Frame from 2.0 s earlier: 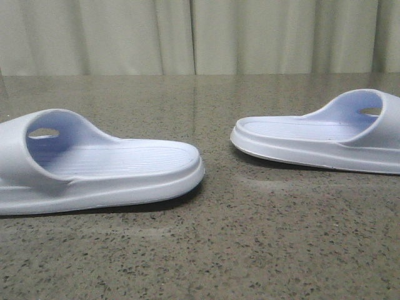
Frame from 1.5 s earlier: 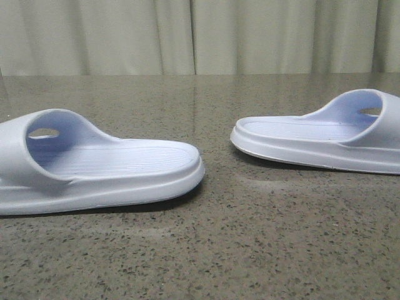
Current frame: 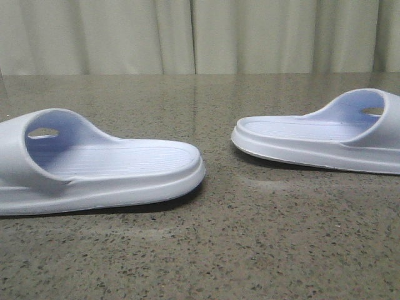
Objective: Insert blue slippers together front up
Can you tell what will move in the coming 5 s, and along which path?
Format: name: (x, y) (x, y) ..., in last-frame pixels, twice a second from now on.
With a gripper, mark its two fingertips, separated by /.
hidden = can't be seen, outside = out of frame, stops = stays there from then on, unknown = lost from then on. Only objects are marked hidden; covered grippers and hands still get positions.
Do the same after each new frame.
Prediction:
pale blue slipper: (81, 166) (81, 166) (81, 166) (81, 166) (82, 166) (84, 166) (86, 166) (90, 165) (94, 153) (97, 119) (98, 55)

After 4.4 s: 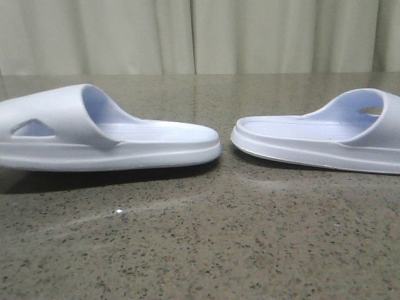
pale blue slipper: (97, 135) (97, 55) (102, 56) (104, 55) (104, 55) (104, 56) (104, 56) (105, 56) (109, 56) (119, 52) (153, 30)
pale blue slipper: (334, 135) (334, 135) (334, 135) (334, 135) (333, 135) (329, 133) (329, 121) (329, 95) (296, 46) (263, 6) (231, 1)

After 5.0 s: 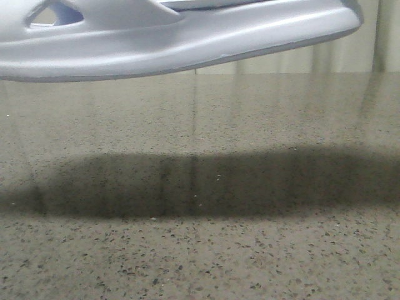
pale blue slipper: (153, 30) (166, 23) (169, 27) (161, 41) (156, 44) (144, 54) (119, 89) (124, 74) (156, 31) (147, 66) (139, 100)
pale blue slipper: (231, 1) hidden (244, 2) (263, 11) (273, 14) (268, 22) (259, 53) (261, 40) (244, 6) (255, 52) (266, 97)

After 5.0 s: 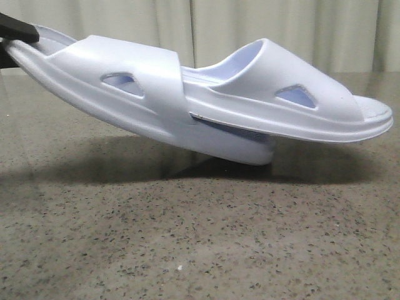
pale blue slipper: (139, 100) (150, 116) (146, 134) stops
pale blue slipper: (266, 97) (262, 96) (253, 101) (251, 101) stops
left gripper: (38, 37)/(30, 60) (51, 81)/(44, 99) (56, 62)/(33, 130) (31, 48)/(0, 119) outside outside outside outside outside outside outside

